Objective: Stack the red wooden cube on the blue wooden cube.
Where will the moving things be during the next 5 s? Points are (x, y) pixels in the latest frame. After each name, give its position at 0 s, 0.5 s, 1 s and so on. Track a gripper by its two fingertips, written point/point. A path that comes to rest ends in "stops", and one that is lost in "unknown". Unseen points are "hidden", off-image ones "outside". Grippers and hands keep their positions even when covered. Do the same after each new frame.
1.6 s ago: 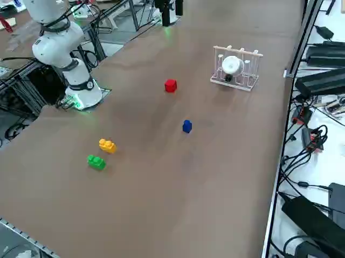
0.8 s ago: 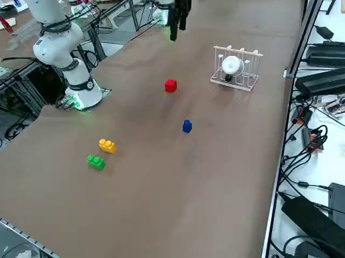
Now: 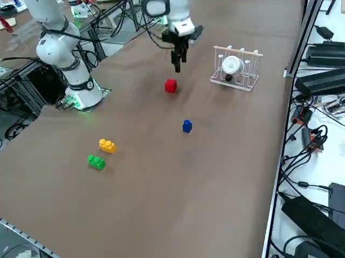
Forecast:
red wooden cube: (171, 86) (171, 86) (171, 86) (171, 86) (171, 85) (174, 86) (178, 94) (183, 102) (184, 107) (184, 111) (184, 115)
black robot gripper: (178, 71)/(184, 61) (173, 79)/(179, 70) (169, 86)/(175, 78) (169, 88)/(175, 80) (169, 90)/(174, 82) (172, 91)/(176, 83) (177, 100)/(181, 90) (182, 109)/(185, 98) (183, 114)/(187, 103) (182, 118)/(187, 108) (182, 123)/(187, 112)

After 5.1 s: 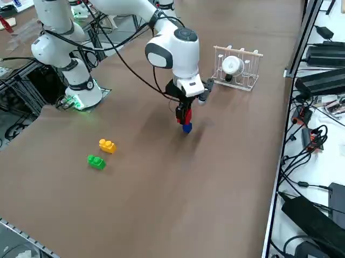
black robot gripper: (182, 124)/(187, 113) (183, 124)/(187, 114) (183, 125)/(188, 114) (183, 125)/(188, 114) (183, 125)/(188, 114) (184, 124)/(189, 113) (186, 123)/(190, 111) (186, 113)/(191, 100) (182, 78)/(190, 63) (176, 59)/(185, 46) (171, 41)/(180, 28)

